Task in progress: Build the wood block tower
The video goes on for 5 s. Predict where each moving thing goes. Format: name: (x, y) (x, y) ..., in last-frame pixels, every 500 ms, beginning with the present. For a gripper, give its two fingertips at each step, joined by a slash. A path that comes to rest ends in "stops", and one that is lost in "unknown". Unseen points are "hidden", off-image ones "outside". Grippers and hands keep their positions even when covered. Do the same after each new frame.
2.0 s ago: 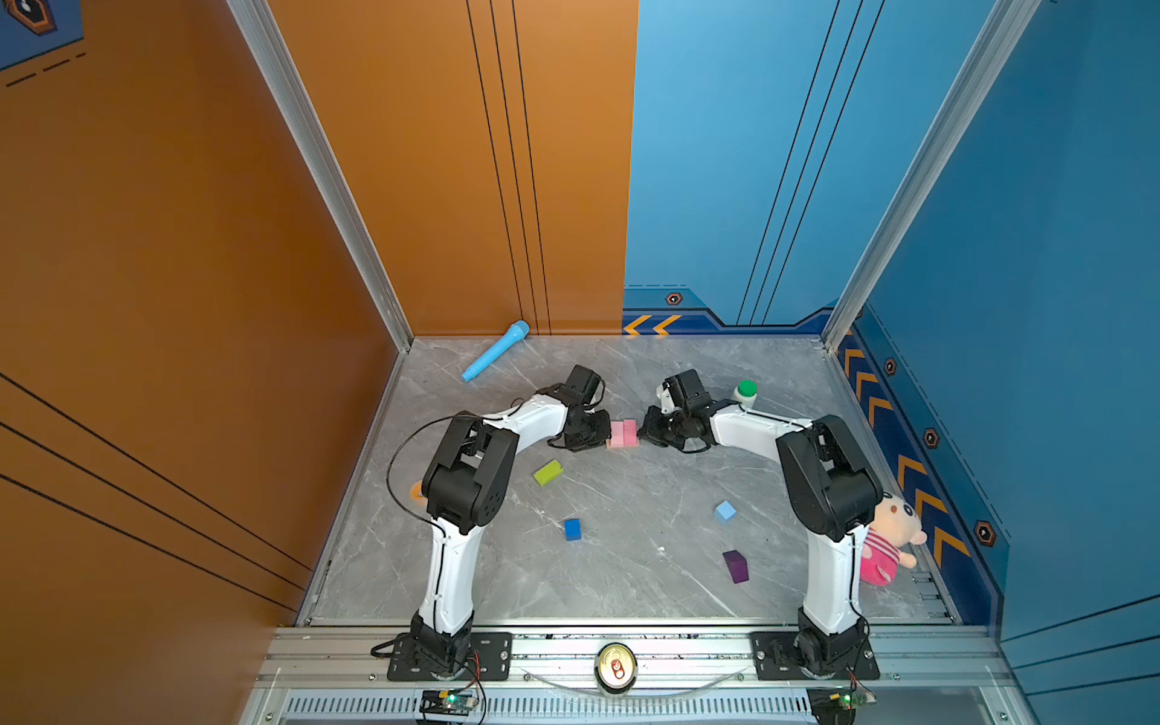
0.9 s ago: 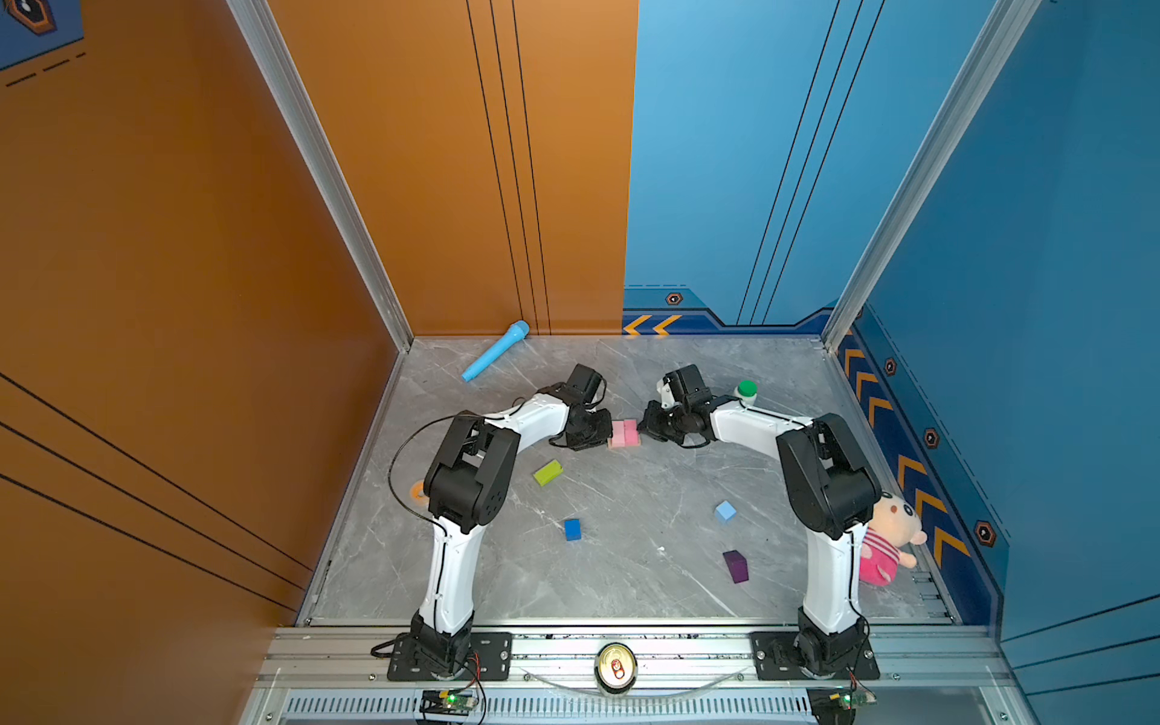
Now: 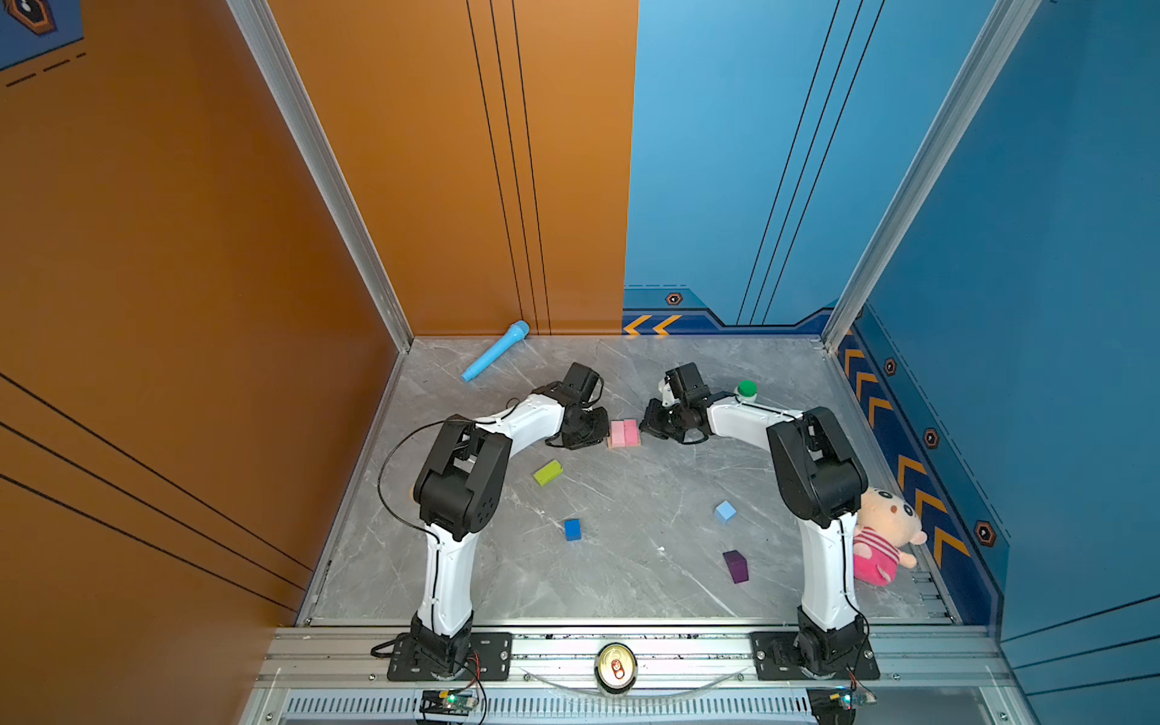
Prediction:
robot's left gripper: (603, 439)/(603, 439) (602, 439)/(603, 438) (602, 439)/(603, 438) (602, 439)/(603, 438) (602, 439)/(603, 438) (602, 439)/(603, 439) (603, 439)/(603, 439) (602, 439)/(603, 439) (585, 421)/(588, 420) (553, 462)/(572, 461) (549, 471)/(571, 471)
robot's right gripper: (640, 426)/(641, 427) (640, 425)/(641, 425) (640, 424)/(640, 424) (640, 424)/(640, 424) (639, 424)/(640, 424) (639, 424)/(639, 425) (638, 420)/(639, 420) (638, 419)/(638, 419) (656, 402)/(657, 403) (693, 464)/(715, 466) (710, 497)/(745, 506)

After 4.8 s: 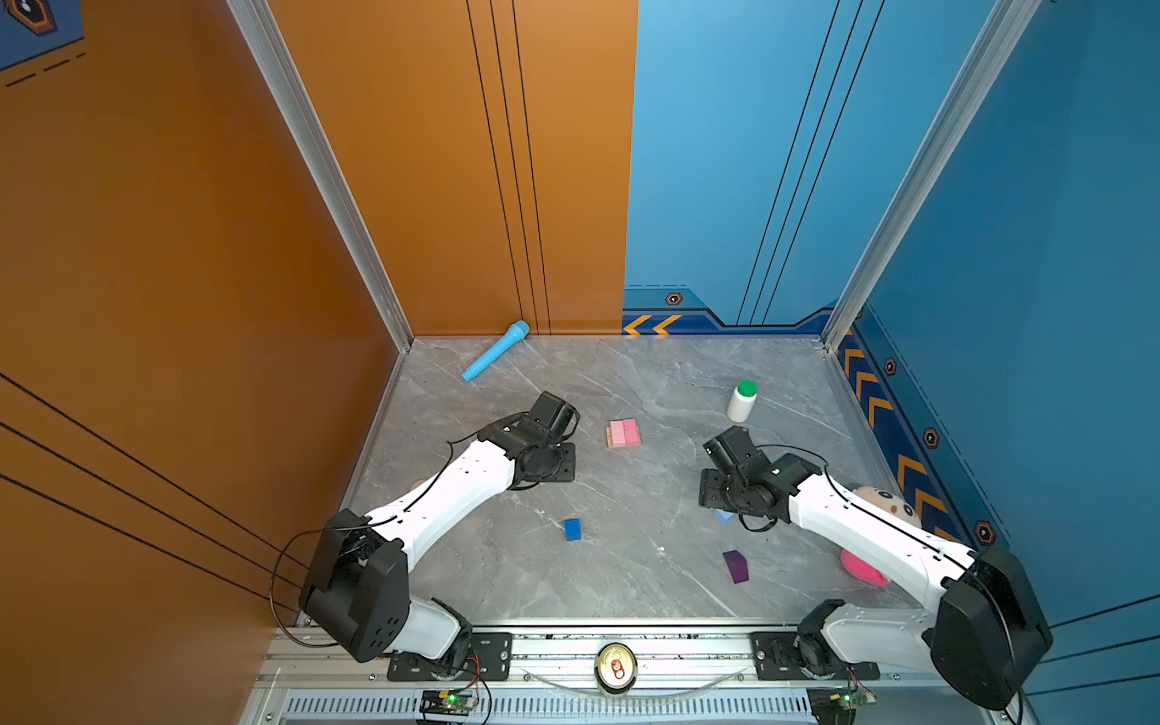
robot's right gripper: (703, 492)/(736, 497) (716, 499)/(751, 512) (715, 505)/(739, 517) (717, 511)/(730, 518) (702, 507)/(716, 509) (692, 514)/(721, 513) (696, 496)/(723, 501) (694, 500)/(720, 505) stops

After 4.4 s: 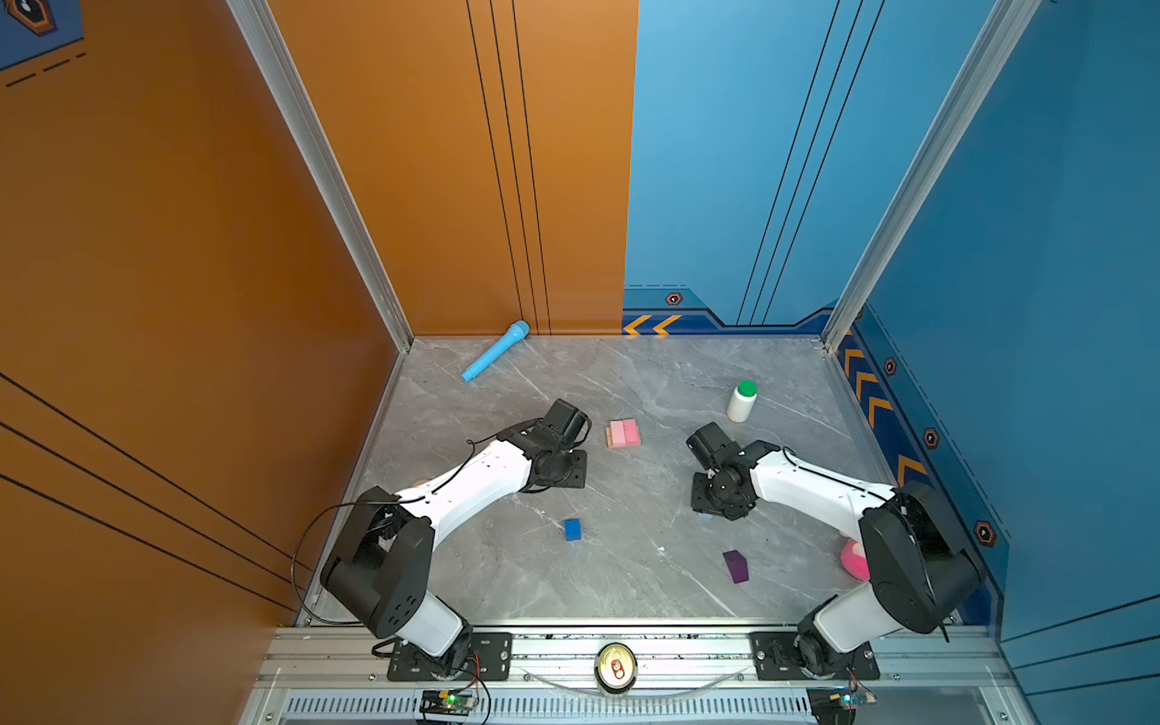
light blue cube: (707, 511) hidden hidden hidden hidden hidden hidden hidden hidden (631, 428) (631, 428)
robot's left gripper: (560, 473)/(583, 474) (557, 478)/(579, 479) (551, 479)/(574, 480) (540, 477)/(562, 475) (533, 476)/(555, 474) stops
robot's right gripper: (698, 505)/(717, 509) (701, 507)/(714, 510) (672, 451)/(686, 451) (632, 432)/(644, 431) (624, 428)/(637, 426) stops

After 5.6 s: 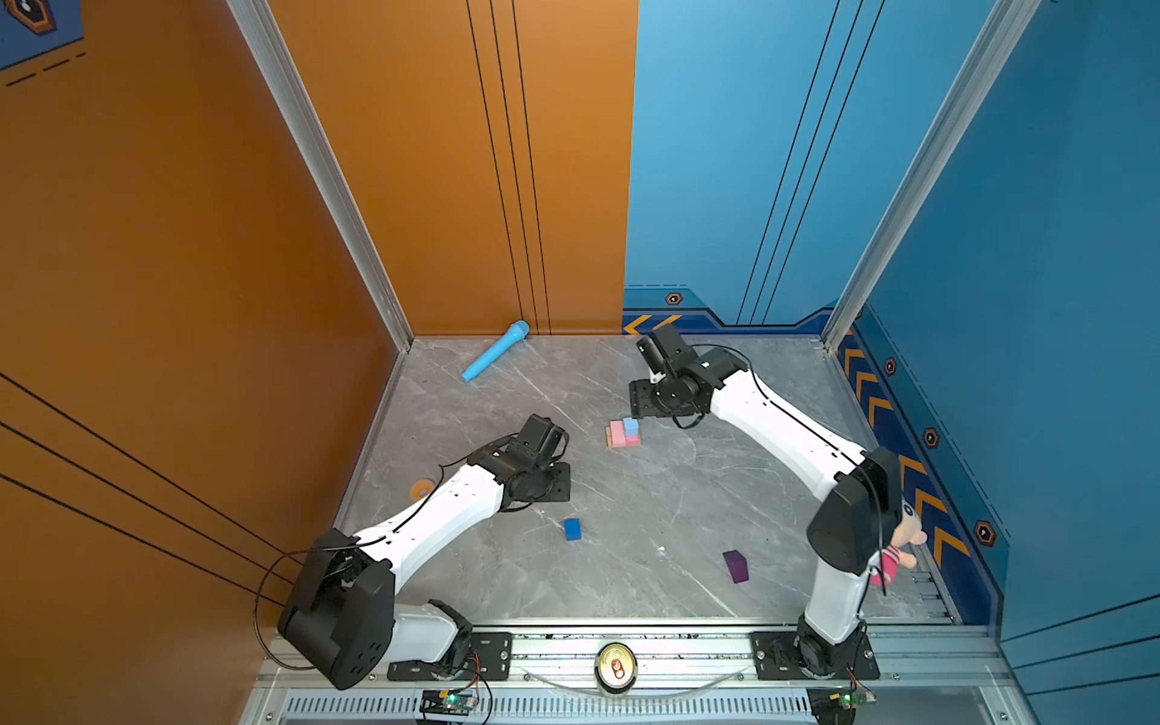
dark blue cube: (573, 529) hidden hidden hidden hidden hidden hidden (613, 424) stops
robot's left gripper: (547, 487)/(570, 486) (555, 515)/(584, 518) (555, 525)/(581, 526) (561, 527)/(581, 528) (563, 530)/(579, 530) (577, 495)/(591, 494) (591, 442)/(603, 440) (605, 423)/(617, 420) stops
robot's right gripper: (633, 406)/(665, 405) (670, 441)/(701, 445) (685, 443)/(714, 450) (685, 446)/(714, 453) (685, 444)/(713, 451) (684, 445)/(712, 452) (680, 450)/(707, 458) stops

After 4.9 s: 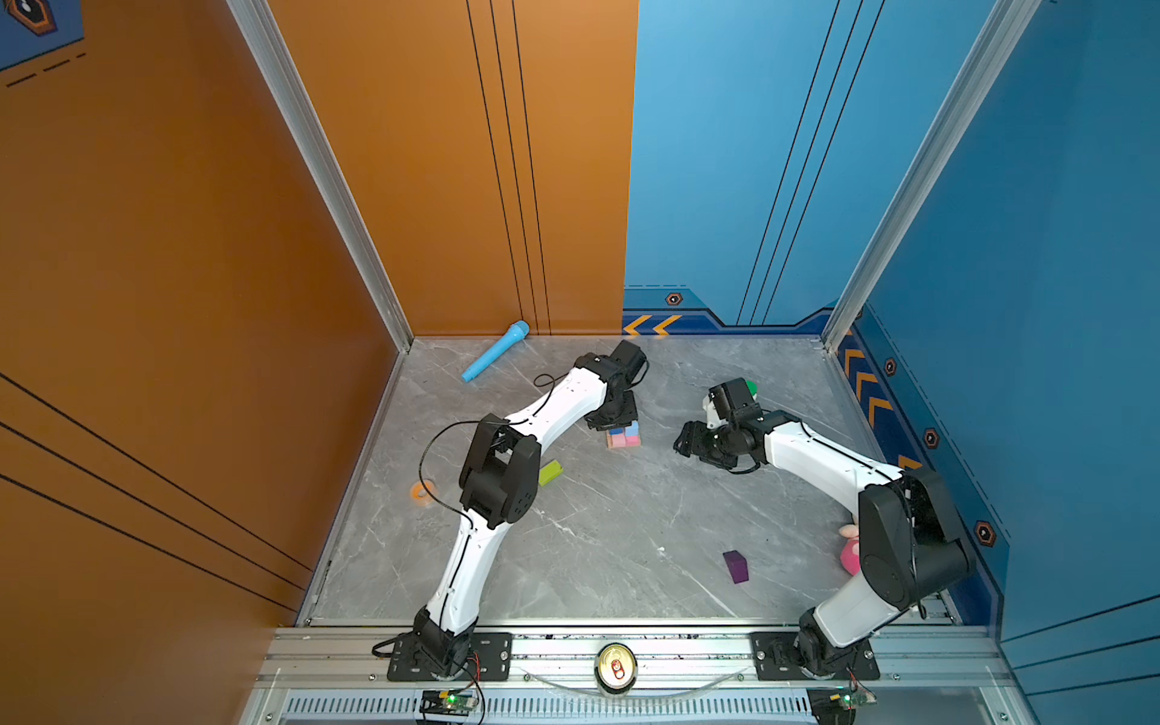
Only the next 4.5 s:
robot's left gripper: (609, 425)/(621, 423) (609, 424)/(621, 422) (609, 424)/(621, 422) (610, 424)/(621, 422) (609, 425)/(622, 423) (609, 426)/(623, 423) (609, 426)/(623, 423) (609, 420)/(624, 417) (612, 402)/(620, 401) (596, 414)/(597, 414)
robot's right gripper: (675, 446)/(701, 455) (675, 447)/(700, 456) (675, 447)/(700, 456) (675, 447)/(700, 456) (675, 447)/(700, 456) (675, 447)/(700, 456) (675, 447)/(700, 456) (675, 447)/(700, 456) (674, 436)/(693, 443) (669, 419)/(670, 419)

